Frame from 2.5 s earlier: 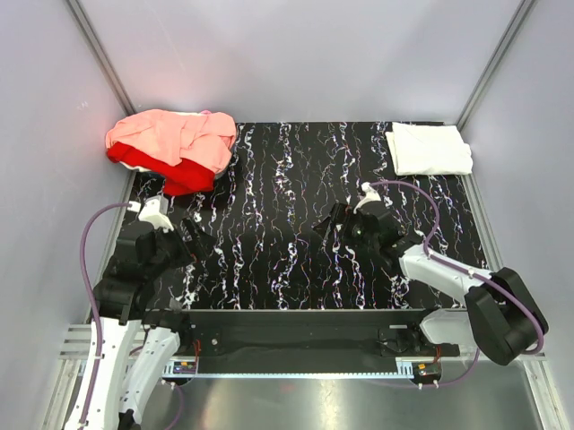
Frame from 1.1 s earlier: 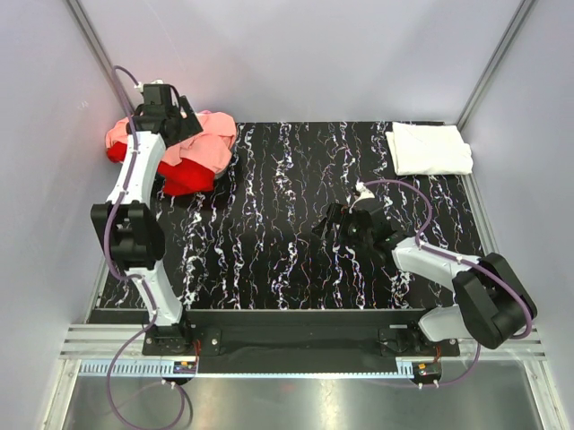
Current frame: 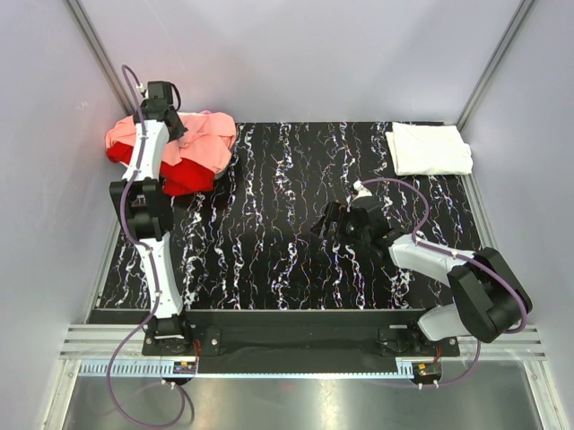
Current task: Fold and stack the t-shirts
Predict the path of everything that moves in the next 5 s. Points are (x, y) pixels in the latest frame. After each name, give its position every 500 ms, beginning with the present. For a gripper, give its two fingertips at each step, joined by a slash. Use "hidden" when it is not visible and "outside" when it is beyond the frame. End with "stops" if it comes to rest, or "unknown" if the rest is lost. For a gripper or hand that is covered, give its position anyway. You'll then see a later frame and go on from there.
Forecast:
salmon pink t-shirt: (178, 139) (219, 149) (266, 161) (302, 224) (309, 242) (308, 241) stops
robot's left gripper: (175, 137)/(175, 137) (173, 23)/(173, 23) (216, 7)/(216, 7) (290, 198)/(302, 196) (206, 218)/(229, 210) (190, 239)/(214, 231) (190, 236)/(214, 229) (190, 236)/(214, 228) (191, 236)/(214, 229) (200, 241)/(217, 231) (202, 228)/(218, 217)
robot's right gripper: (312, 230)/(335, 235) (313, 229)/(336, 234) (340, 223)/(363, 232) (377, 213)/(400, 225) (300, 194)/(327, 199) (283, 200)/(305, 207) (282, 204)/(303, 210) (280, 197)/(299, 204) (295, 202)/(295, 202) (307, 190)/(307, 190) (309, 199)/(309, 199)

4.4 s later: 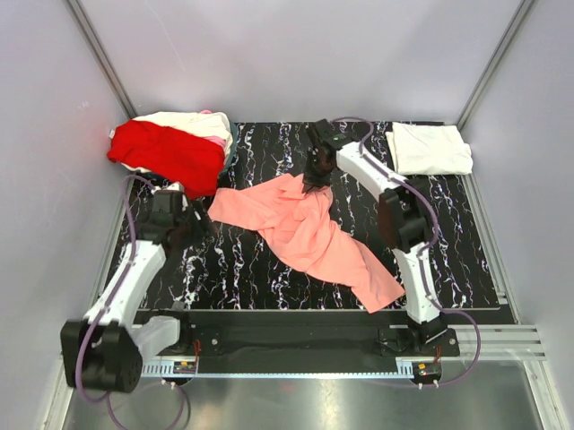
salmon pink t-shirt: (306, 236) (308, 236) (308, 235) (308, 234) (316, 230) (340, 235) (336, 237) (322, 203) (314, 183) stops
robot's left gripper: (197, 240)/(216, 230) (202, 230)/(218, 219) (203, 217)/(215, 209) (212, 207)/(212, 207) (163, 123)/(163, 123) (30, 185)/(30, 185) (79, 130)/(79, 130) (194, 177)/(215, 167) (193, 175)/(219, 164) (208, 242)/(232, 231) (217, 251)/(239, 240)
robot's right gripper: (305, 192)/(305, 192) (310, 198)/(310, 198) (308, 199)/(308, 199) (319, 201)/(319, 201) (397, 133)/(397, 133) outside outside (378, 139)/(404, 148) (389, 142)/(418, 155) (392, 221)/(416, 238) (394, 239)/(410, 254)

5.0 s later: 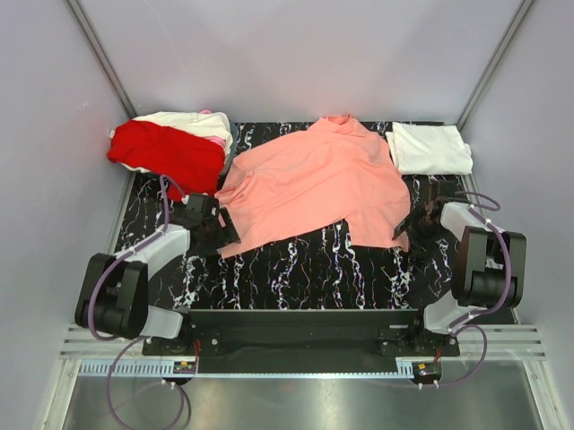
salmon pink t-shirt: (317, 184) (321, 197) (325, 210) (330, 225) (331, 236) stops
robot's left gripper: (217, 251)/(239, 240) (238, 245)/(238, 245) (230, 258)/(230, 258) (215, 278)/(228, 272) (209, 247)/(226, 243) (204, 236)/(221, 236) (205, 235)/(221, 235) (205, 235)/(221, 235) (203, 235)/(222, 234) (220, 223)/(236, 222) (250, 212)/(263, 214)
robot's right gripper: (394, 239)/(410, 254) (414, 244)/(414, 244) (422, 267)/(422, 267) (426, 256)/(442, 280) (410, 234)/(423, 253) (394, 170)/(394, 170) (383, 159)/(383, 159) (364, 165)/(364, 165) (343, 125)/(349, 140) (381, 96)/(396, 115) (364, 216)/(383, 231)

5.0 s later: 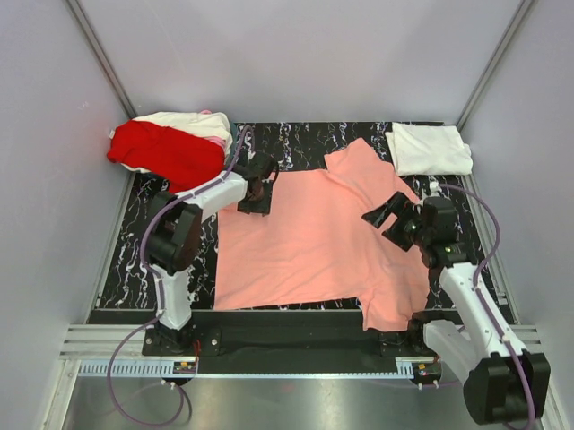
salmon pink t-shirt: (332, 240) (332, 240) (332, 240) (327, 238) (326, 237) (326, 237) (326, 237) (325, 238) (323, 239) (325, 235) (316, 233)
robot's left gripper: (250, 212)/(263, 214) (252, 206)/(265, 208) (255, 205)/(255, 205) (220, 174)/(226, 175) (197, 186)/(226, 188) (202, 283)/(230, 276) (209, 312)/(230, 302) (210, 311)/(229, 300) (216, 305)/(217, 305) (211, 274)/(211, 274) (190, 261)/(190, 261)
robot's right gripper: (364, 216)/(383, 231) (359, 240)/(376, 254) (358, 236)/(374, 250) (356, 238)/(372, 252) (356, 239)/(371, 254) (355, 239)/(371, 254) (355, 240)/(371, 255) (355, 240)/(371, 255) (356, 240)/(372, 255) (332, 276)/(362, 285) (354, 308)/(386, 313)

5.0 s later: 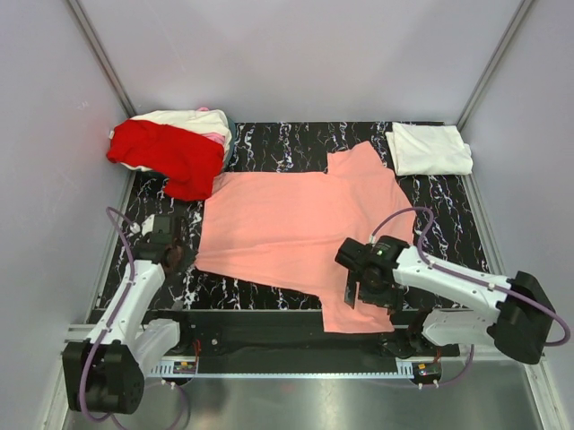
salmon pink t-shirt: (316, 233) (316, 233) (316, 233) (316, 233) (315, 233) (315, 231) (314, 221) (316, 216) stops
robot's left gripper: (191, 261)/(191, 261) (192, 260)/(192, 259) (193, 258)/(193, 258) (199, 258)/(199, 258) (205, 271)/(205, 271) (203, 273)/(204, 273) (205, 255)/(205, 254) (207, 241)/(207, 241) (205, 230)/(205, 230) (192, 230)/(216, 217) (192, 259)/(214, 242)
robot's right gripper: (355, 306)/(387, 312) (345, 332)/(366, 335) (345, 334)/(350, 334) (355, 327)/(355, 327) (367, 313)/(367, 313) (367, 294)/(367, 294) (371, 243)/(371, 243) (377, 218)/(377, 218) (374, 215)/(374, 215) (364, 198)/(394, 200) (381, 243)/(401, 264)

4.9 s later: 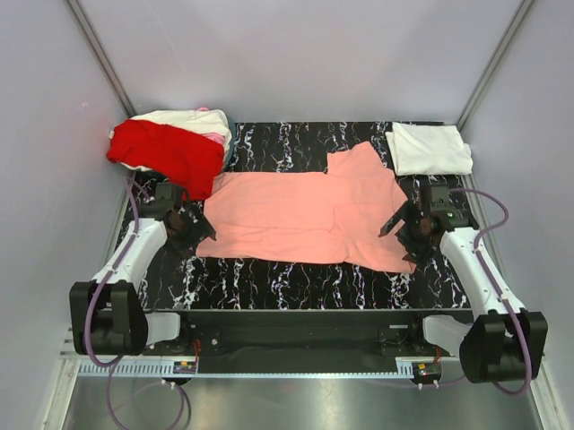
salmon pink t-shirt: (316, 215) (316, 215) (315, 214) (319, 215) (323, 222) (326, 229) stops
robot's left gripper: (190, 255)/(213, 238) (195, 260)/(216, 241) (196, 260)/(214, 242) (206, 253)/(206, 253) (209, 256)/(209, 256) (203, 277)/(213, 263) (200, 203)/(210, 196) (217, 190)/(228, 185) (221, 191)/(234, 186) (227, 190)/(232, 188) (231, 191)/(231, 191)
robot's right gripper: (381, 235)/(404, 256) (390, 256)/(399, 272) (399, 258)/(402, 265) (409, 256)/(410, 257) (422, 260)/(422, 260) (422, 249)/(432, 278) (430, 220)/(443, 250) (422, 222)/(436, 250) (416, 226)/(430, 253) (416, 226)/(430, 253) (406, 219)/(421, 244)

